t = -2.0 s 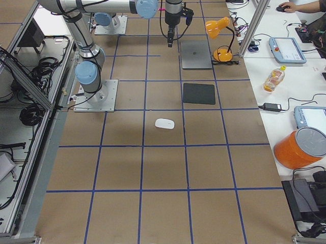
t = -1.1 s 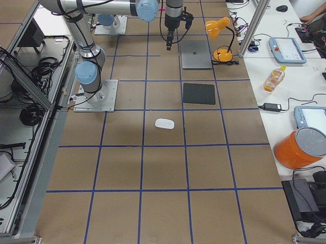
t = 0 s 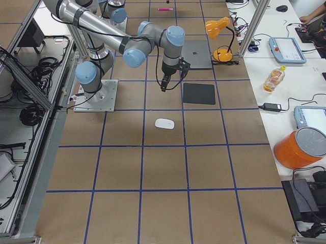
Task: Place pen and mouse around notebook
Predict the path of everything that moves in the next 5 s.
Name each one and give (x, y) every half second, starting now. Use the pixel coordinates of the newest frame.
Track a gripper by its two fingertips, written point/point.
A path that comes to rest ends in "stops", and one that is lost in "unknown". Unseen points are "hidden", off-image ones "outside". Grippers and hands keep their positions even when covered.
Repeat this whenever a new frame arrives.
pink pen: (165, 9) (165, 9) (165, 9) (165, 9) (164, 8) (163, 11) (162, 19) (161, 31) (162, 43) (162, 54) (162, 55)
left gripper: (163, 91)/(164, 86) (162, 103)/(162, 98) (160, 114)/(161, 109) (159, 126)/(160, 120) (161, 129)/(162, 123) stops
right gripper: outside outside outside (167, 10)/(167, 8) (165, 9)/(165, 7) (164, 11)/(164, 10) (164, 19)/(163, 18) (163, 31)/(161, 30) (164, 42)/(162, 41) (165, 52)/(162, 52) (168, 45)/(163, 44)

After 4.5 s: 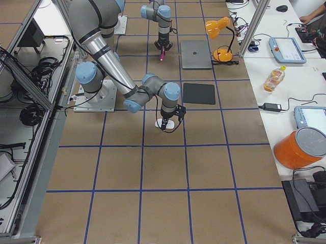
white computer mouse: (165, 124) (165, 124) (166, 124) (170, 121) (178, 114) (188, 104) (198, 94) (203, 90) stops
left gripper: (163, 130)/(164, 123) (163, 130)/(164, 122) (163, 130)/(164, 122) (167, 127)/(168, 119) (177, 119)/(177, 112) (187, 109)/(187, 102) (198, 98)/(198, 92) (203, 93)/(203, 87) (203, 93)/(203, 87) (200, 89)/(200, 84) (188, 74)/(188, 69)
right gripper: (165, 52)/(162, 52) (168, 45)/(163, 43) (172, 38)/(164, 34) (172, 25)/(167, 21) (171, 13)/(171, 8) outside outside outside outside outside outside

